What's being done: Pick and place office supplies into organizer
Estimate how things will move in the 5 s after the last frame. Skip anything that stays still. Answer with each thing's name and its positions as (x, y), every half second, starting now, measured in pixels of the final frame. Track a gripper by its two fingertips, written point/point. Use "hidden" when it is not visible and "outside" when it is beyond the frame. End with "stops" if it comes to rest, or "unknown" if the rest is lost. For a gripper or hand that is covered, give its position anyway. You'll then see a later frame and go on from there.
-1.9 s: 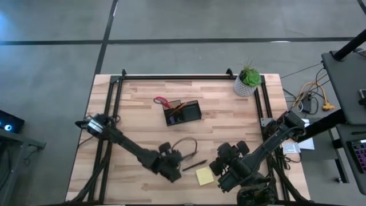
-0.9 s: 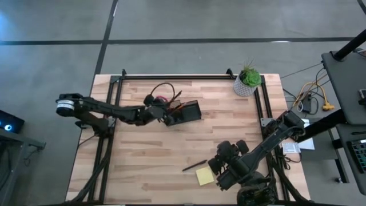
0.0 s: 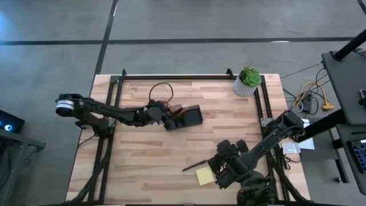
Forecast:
black pen: (194, 165) (194, 165) (194, 165) (194, 165) (195, 167) (187, 152) (175, 121) (174, 109) (174, 107) (178, 107) (178, 105)
robot's left gripper: (171, 109)/(173, 112) (175, 138)/(175, 142) (188, 161)/(188, 165) (188, 165)/(189, 171) (187, 167)/(188, 172) (184, 158)/(184, 158) (167, 112)/(167, 112) (169, 114)/(169, 114) (169, 110)/(171, 113) (173, 114)/(176, 117) (164, 114)/(166, 118)
robot's right gripper: (218, 151)/(224, 148) (218, 152)/(224, 148) (220, 154)/(226, 150) (223, 159)/(229, 155) (224, 161)/(230, 157) (224, 161)/(230, 157) (224, 159)/(230, 156) (223, 156)/(229, 153) (223, 156)/(229, 153) (218, 148)/(224, 145) (192, 112)/(197, 108)

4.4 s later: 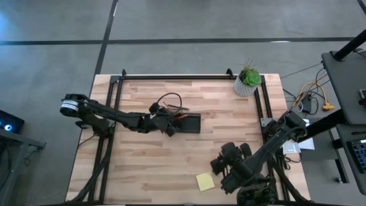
robot's left gripper: (173, 113)/(176, 116) (165, 113)/(167, 116) (160, 111)/(161, 115) (155, 93)/(158, 96) (154, 89)/(156, 91) (156, 89)/(159, 91) (155, 90)/(157, 91) (162, 99)/(162, 99) (164, 98)/(165, 101) (166, 101)/(166, 104) (168, 100)/(168, 104)
robot's right gripper: (219, 153)/(226, 149) (197, 119)/(202, 116) (190, 101)/(193, 96) (187, 104)/(188, 99) (183, 104)/(184, 100) (183, 94)/(185, 90) (186, 96)/(188, 92) (184, 93)/(187, 89) (185, 95)/(188, 91) (184, 97)/(186, 93) (178, 93)/(180, 89)

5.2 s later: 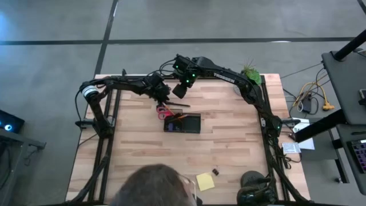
black pen: (178, 105) (178, 105) (178, 105) (176, 103) (174, 101) (169, 97) (162, 91) (163, 99) (164, 106) (166, 112) (166, 116)
robot's left gripper: (169, 100)/(169, 103) (168, 101)/(168, 104) (170, 103)/(170, 106) (170, 105)/(170, 106) (167, 102)/(167, 103) (157, 93)/(157, 94) (151, 86)/(151, 87) (156, 87)/(156, 88) (158, 104)/(158, 104) (160, 104)/(159, 104) (162, 107)/(161, 107)
robot's right gripper: (178, 92)/(181, 89) (182, 84)/(184, 81) (183, 81)/(186, 79) (183, 81)/(186, 79) (183, 81)/(186, 79) (183, 81)/(185, 79) (192, 61)/(194, 58) (210, 63)/(213, 61) (215, 84)/(219, 82) (214, 93)/(217, 92) (213, 94)/(217, 93)

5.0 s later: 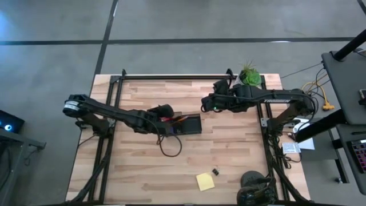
black pen: (166, 116) (167, 116) (167, 115) (167, 115) (168, 114) (169, 113) (169, 113) (172, 116) (174, 118) stops
black mesh organizer: (183, 124) (185, 124) (186, 125) (187, 125) (187, 125) (187, 125) (187, 125) (191, 127) stops
red-handled scissors: (165, 118) (167, 119) (168, 119) (169, 119) (169, 119) (169, 119) (169, 119) (173, 123) (176, 125) stops
orange pencil: (180, 120) (181, 121) (182, 121) (183, 121) (183, 121) (183, 121) (183, 121) (188, 123) (191, 125) stops
robot's left gripper: (162, 107)/(161, 107) (163, 108)/(162, 109) (168, 110)/(165, 112) (163, 101)/(160, 105) (146, 89)/(149, 94) (153, 98)/(153, 98) (157, 98)/(157, 98) (161, 104)/(161, 104) (160, 110)/(160, 110) (167, 111)/(167, 111) (170, 117)/(170, 117)
robot's right gripper: (213, 94)/(217, 93) (213, 94)/(217, 93) (213, 94)/(217, 93) (214, 94)/(217, 93) (210, 105)/(213, 103) (207, 104)/(210, 102) (209, 96)/(212, 94) (210, 93)/(212, 92) stops

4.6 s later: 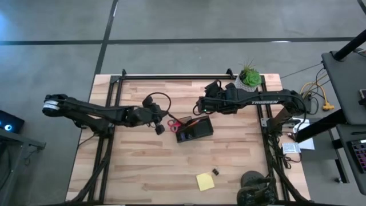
black pen: (174, 119) (174, 121) (173, 124) (175, 128) (170, 137) (156, 144) (156, 144) (156, 144) (156, 144) (157, 142) (152, 124)
robot's left gripper: (168, 112)/(168, 112) (171, 118)/(171, 118) (167, 121)/(167, 121) (171, 124)/(171, 124) (171, 120)/(172, 120) (156, 129)/(156, 129) (150, 136)/(150, 142) (154, 140)/(153, 147) (153, 141)/(153, 145) (152, 143)/(152, 143) (147, 124)/(147, 125)

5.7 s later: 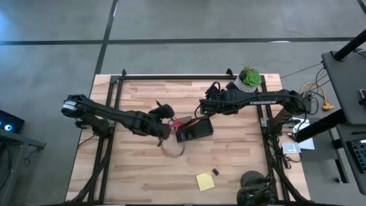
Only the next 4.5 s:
black pen: (163, 110) (173, 106) (177, 115) (180, 118) stops
robot's left gripper: (163, 107)/(163, 108) (173, 104)/(172, 104) (176, 111)/(176, 111) (179, 117)/(178, 117) (183, 116)/(182, 116) (184, 113)/(180, 114) (183, 100)/(180, 103) (164, 86)/(165, 87) (172, 97)/(172, 97) (177, 107)/(177, 107)

